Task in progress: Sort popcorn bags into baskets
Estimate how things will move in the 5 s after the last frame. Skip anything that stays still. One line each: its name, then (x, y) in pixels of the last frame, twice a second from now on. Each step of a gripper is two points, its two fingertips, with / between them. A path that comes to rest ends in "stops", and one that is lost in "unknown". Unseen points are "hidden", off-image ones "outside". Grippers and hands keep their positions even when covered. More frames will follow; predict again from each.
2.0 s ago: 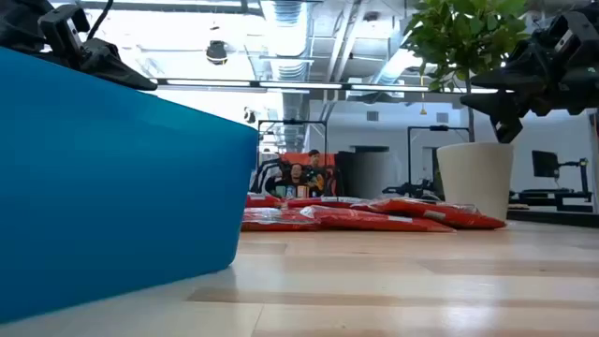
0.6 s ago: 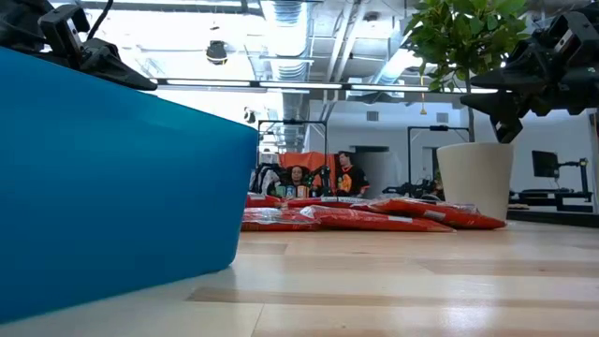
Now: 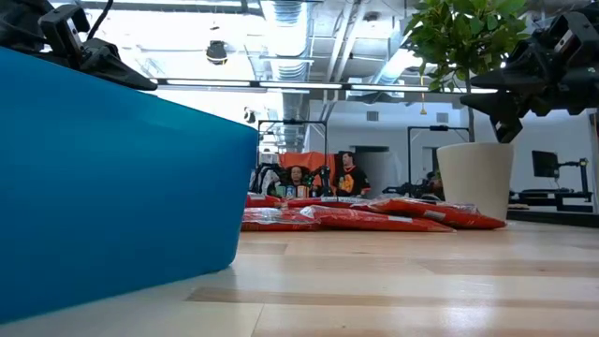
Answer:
red popcorn bag: (243, 201) (243, 201) (243, 201) (243, 201) (246, 204) (242, 201) (205, 157) (124, 67) (51, 66) hidden hidden
robot's left gripper: (158, 93)/(156, 85) (166, 105)/(167, 97) (175, 24)/(171, 4) (213, 119)/(227, 104) (238, 199)/(254, 196) (236, 218)/(237, 217) (238, 149)/(239, 149) (158, 51)/(158, 51) (40, 60)/(40, 60) (33, 129)/(33, 129) (34, 136)/(65, 116)
robot's right gripper: (473, 86)/(463, 103) (468, 89)/(460, 104) (461, 77)/(457, 99) (463, 92)/(460, 114) stops

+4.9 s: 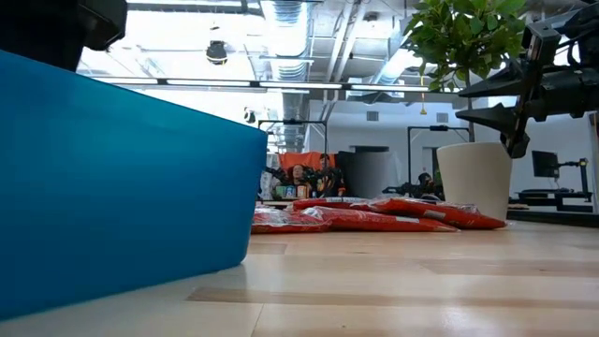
red popcorn bag: hidden hidden hidden hidden hidden hidden (236, 142) (244, 198) (243, 200) (245, 191) (251, 167)
robot's left gripper: (27, 142)/(54, 125) (175, 91)/(197, 78) (226, 126)/(243, 124) (226, 185)/(239, 187) (216, 218)/(223, 220) (226, 196)/(226, 196) (232, 113)/(232, 113) (229, 112)/(229, 110) (242, 188)/(219, 191) (228, 209)/(213, 208) (235, 188)/(235, 188)

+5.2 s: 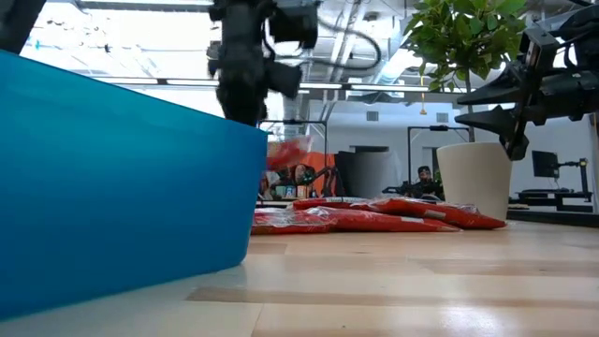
red popcorn bag: (253, 157) (192, 23) (160, 54) (128, 84) (137, 94) hidden hidden hidden hidden hidden hidden
red popcorn bag: (275, 222) (275, 222) (275, 222) (275, 222) (275, 222) (275, 222) (275, 222) (275, 222) (274, 221) (267, 219) (246, 194)
robot's left gripper: (246, 149)/(246, 149) (184, 27)/(184, 27) outside (18, 52)/(18, 52) outside outside/(10, 60) (199, 65)/(224, 53) (275, 124)/(266, 122) (273, 199)/(251, 201) (237, 234)/(229, 236) (243, 174)/(243, 174)

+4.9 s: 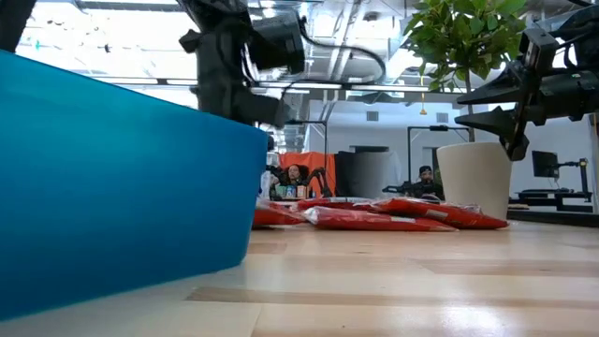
red popcorn bag: (249, 213) (233, 115) (130, 68) hidden hidden hidden hidden hidden hidden hidden hidden
robot's left gripper: (232, 198)/(232, 198) (232, 101)/(232, 101) (122, 37)/(122, 37) (4, 32)/(4, 32) outside outside/(5, 105) (176, 64)/(196, 42) (145, 93)/(146, 92) (84, 160)/(84, 160) (104, 108)/(104, 108) (287, 82)/(302, 67)

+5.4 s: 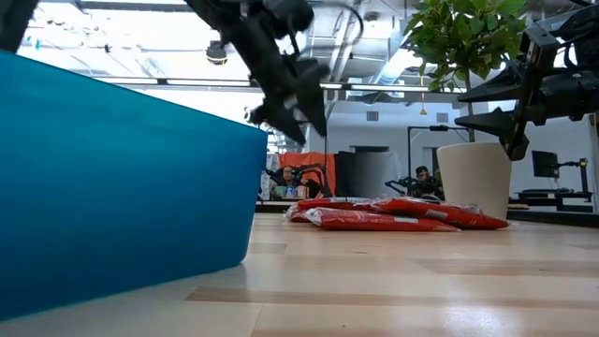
red popcorn bag: (341, 204) (341, 205) (341, 207) (328, 205) (328, 205) (328, 206) (328, 206) (319, 204) (313, 204) stops
robot's left gripper: (309, 143)/(326, 136) (331, 201)/(342, 204) (323, 216)/(324, 217) (336, 165)/(336, 165) (348, 149)/(352, 149) (321, 196)/(335, 199) (307, 215)/(309, 216) (320, 191)/(320, 191) (318, 152)/(320, 151) (263, 129)/(280, 127) (210, 30)/(237, 17)

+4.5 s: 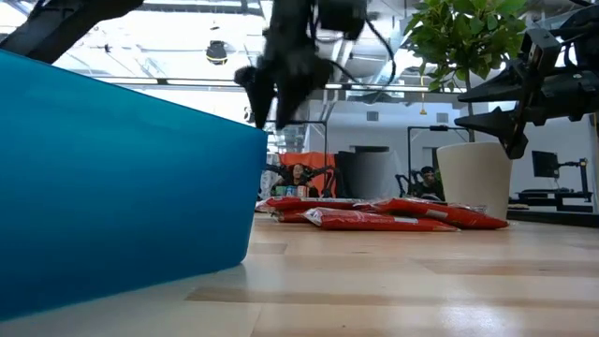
red popcorn bag: (313, 204) (313, 204) (313, 204) (313, 204) (313, 204) (313, 204) (314, 204) (313, 194) (290, 121) hidden (47, 9)
robot's left gripper: (263, 129)/(280, 127) (210, 30)/(237, 17) (245, 73)/(271, 33) (254, 74)/(271, 36) (208, 152)/(240, 130) (248, 217)/(281, 192) (271, 218)/(289, 200) (284, 189)/(285, 188) (275, 110)/(275, 110) outside outside

